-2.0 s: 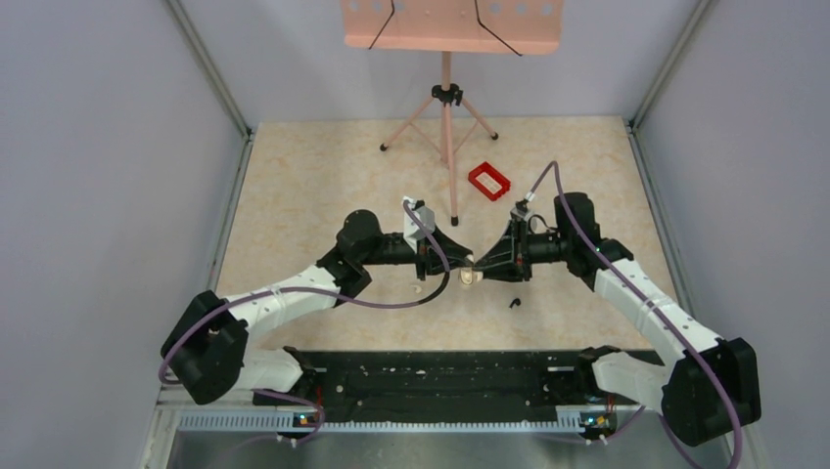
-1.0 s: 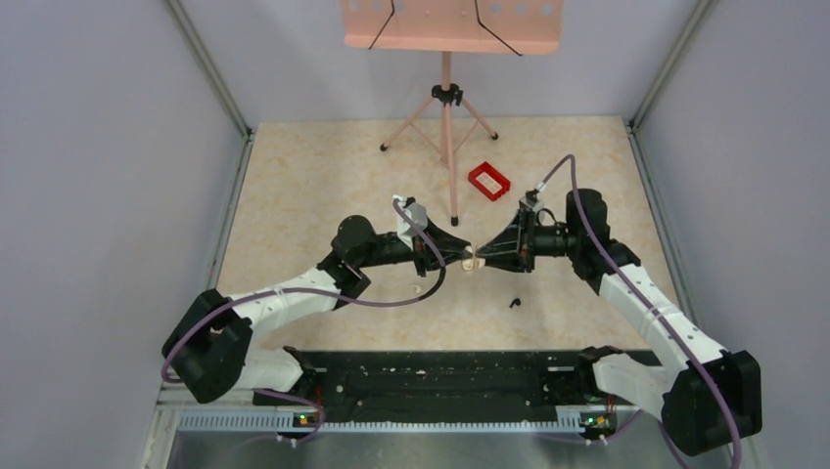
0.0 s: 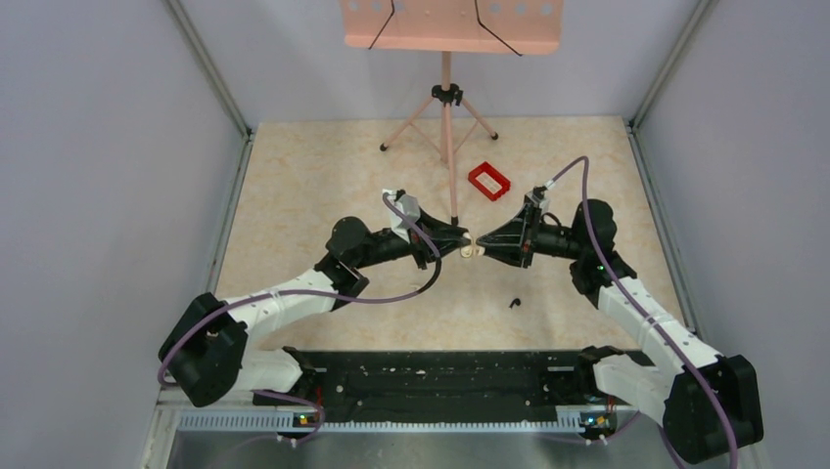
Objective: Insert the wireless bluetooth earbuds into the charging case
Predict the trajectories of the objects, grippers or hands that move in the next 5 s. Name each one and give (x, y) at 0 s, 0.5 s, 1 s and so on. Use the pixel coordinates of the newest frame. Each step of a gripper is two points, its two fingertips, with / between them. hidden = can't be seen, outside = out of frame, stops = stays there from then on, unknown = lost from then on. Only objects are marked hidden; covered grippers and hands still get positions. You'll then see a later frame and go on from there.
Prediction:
beige charging case: (472, 251) (472, 252) (472, 254) (472, 254) (473, 256) (472, 258) (478, 268) (482, 276) stops
beige earbud: (467, 236) (469, 237) (472, 238) (473, 239) (472, 243) (469, 248) (443, 268) (421, 284) stops
robot's left gripper: (468, 234)/(469, 237) (470, 236)/(471, 239) (468, 233)/(472, 244) (468, 233)/(472, 245) (463, 231)/(470, 251) (459, 226)/(468, 247) (436, 217)/(448, 221) (421, 269)/(436, 274) (417, 277)/(426, 284) stops
robot's right gripper: (477, 241)/(477, 247) (477, 243)/(477, 248) (477, 243)/(477, 249) (477, 244)/(477, 249) (477, 248)/(477, 253) (477, 251)/(478, 256) (482, 266)/(485, 270) (485, 271)/(489, 276) stops

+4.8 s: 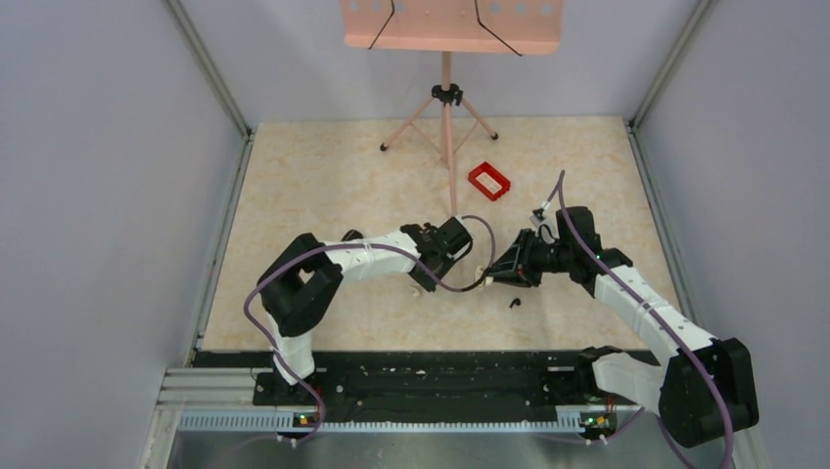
beige charging case: (482, 276) (482, 276) (482, 276) (482, 276) (482, 276) (475, 266) (470, 257) (468, 252) (466, 253) (464, 258) (463, 263)
beige earbud: (421, 284) hidden hidden hidden hidden hidden (456, 219) (462, 230) (466, 237) (465, 240) (464, 245)
robot's left gripper: (421, 280)/(427, 285) (422, 279)/(427, 283) (426, 276)/(426, 276) (428, 266)/(428, 266) (437, 214)/(437, 214) (449, 216)/(449, 216) (453, 217)/(453, 217) (459, 232)/(459, 232) (461, 234)/(461, 234) (462, 238)/(462, 238) (459, 243)/(459, 243)
robot's right gripper: (485, 272)/(489, 277) (486, 273)/(490, 277) (486, 273)/(490, 277) (486, 273)/(489, 277) (484, 271)/(488, 275) (478, 263)/(480, 267) (472, 247)/(472, 251) (467, 240)/(467, 244) (471, 245)/(470, 249) (467, 253)/(467, 257) (468, 259)/(468, 262)

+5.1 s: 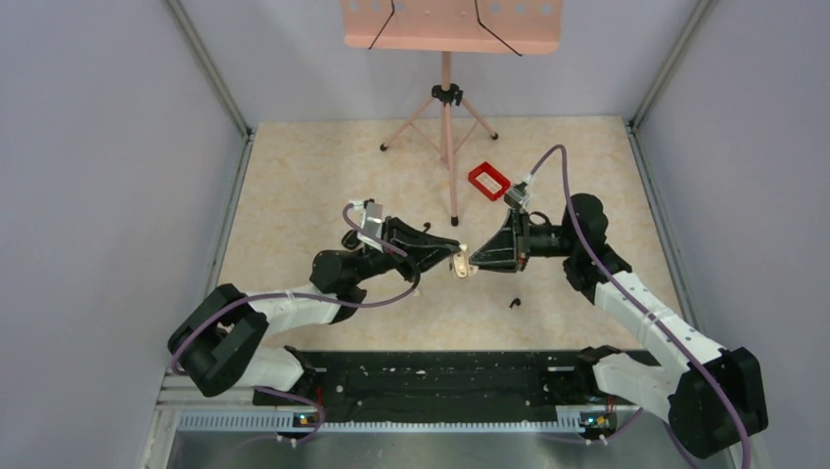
beige charging case: (463, 264) (462, 263) (461, 260) (461, 256) (463, 263) (466, 272) (460, 270) (461, 266) (465, 263) (472, 260) (481, 261)
robot's right gripper: (468, 260)/(468, 264) (468, 264)/(469, 267) (466, 254)/(467, 257) (466, 249)/(466, 252) (467, 266)/(468, 268) (469, 265)/(471, 265) (464, 266)/(466, 267) (465, 253)/(466, 255) (471, 265)/(472, 265) (468, 262)/(469, 263) (494, 262)/(500, 264)

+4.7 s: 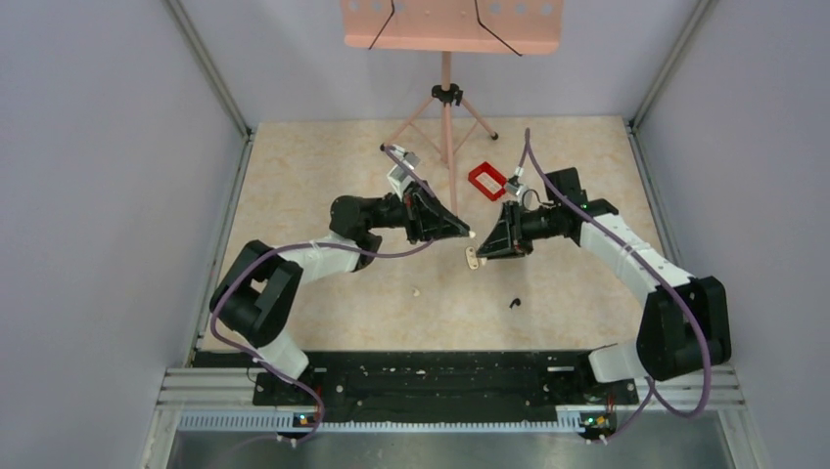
beige charging case: (475, 259) (486, 262) (496, 265) (498, 272) (498, 274) (497, 276) (497, 276) (497, 276) (496, 276) (491, 273) (485, 271)
robot's left gripper: (468, 229)/(468, 229) (442, 241)/(442, 241) (431, 263)/(431, 263) (423, 251)/(440, 262) (418, 242)/(437, 254) (419, 259)/(432, 266) (422, 264)/(434, 270) (423, 266)/(432, 271) (426, 268)/(430, 270) (429, 264)/(433, 266) (444, 236)/(448, 237)
robot's right gripper: (477, 255)/(480, 257) (497, 259)/(503, 261) (498, 259)/(504, 261) (498, 264)/(504, 266) (498, 267)/(504, 269) stops

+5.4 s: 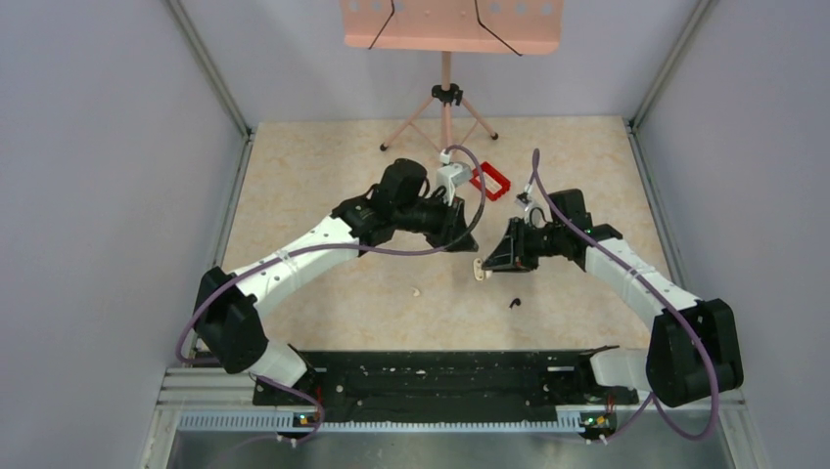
beige earbud: hidden (480, 262) (479, 271) (480, 275) stops
robot's left gripper: (474, 244)/(477, 246) (481, 254)/(483, 256) (479, 263)/(480, 265) (478, 271)/(478, 273) (478, 273)/(478, 275) (480, 271)/(480, 273) (480, 269)/(481, 271) (480, 270)/(481, 272) (482, 272)/(483, 274) stops

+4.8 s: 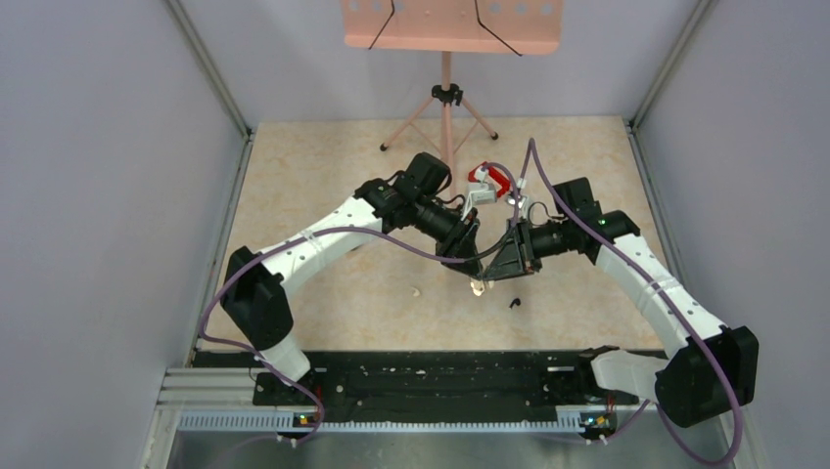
beige charging case: (480, 284) (480, 281) (477, 278) (475, 274) (473, 267) stops
beige earbud: (480, 279) hidden hidden (468, 267) (469, 262) stops
robot's left gripper: (482, 270)/(483, 277) (480, 265)/(485, 279) (482, 246)/(491, 259) (469, 233)/(483, 247) (443, 228)/(474, 233) (449, 240)/(477, 237) (456, 253)/(478, 251) (460, 254)/(476, 252) stops
robot's right gripper: (483, 277)/(486, 278) (482, 275)/(485, 276) (480, 275)/(482, 276) (478, 271)/(480, 272) (475, 265)/(479, 266) stops

